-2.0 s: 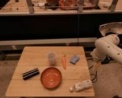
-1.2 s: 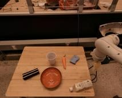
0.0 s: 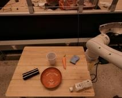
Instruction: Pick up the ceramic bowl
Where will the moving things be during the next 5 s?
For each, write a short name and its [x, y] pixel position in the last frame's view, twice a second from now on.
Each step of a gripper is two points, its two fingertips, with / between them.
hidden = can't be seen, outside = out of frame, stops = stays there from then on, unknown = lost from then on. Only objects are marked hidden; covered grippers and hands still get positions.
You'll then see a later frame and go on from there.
robot's right gripper: [88, 70]/[84, 57] [85, 71]/[79, 57] [82, 71]/[75, 58] [80, 71]/[71, 59] [79, 71]/[69, 60] [78, 70]/[66, 61] [77, 70]/[64, 62] [77, 70]/[63, 63] [76, 70]/[62, 64] [75, 70]/[61, 66] [73, 71]/[59, 69]

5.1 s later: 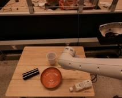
robot's right gripper: [73, 71]/[59, 69] [72, 72]/[58, 72] [72, 72]/[58, 74] [71, 73]/[58, 75] [71, 74]/[58, 76] [71, 74]/[58, 77] [69, 75]/[57, 77] [69, 74]/[56, 77] [68, 75]/[56, 77] [67, 75]/[56, 77] [63, 76]/[59, 77]

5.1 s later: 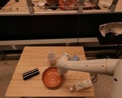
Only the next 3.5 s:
orange-brown ceramic bowl: [53, 77] [53, 76] [53, 74] [54, 73] [55, 72] [55, 71] [56, 70] [57, 70]
robot's right gripper: [63, 76]/[60, 77] [62, 74]/[61, 74] [62, 72]/[61, 72] [63, 70]/[62, 71] [63, 69]/[62, 69] [63, 68]/[62, 68] [64, 67]/[64, 67] [66, 66]/[65, 67]

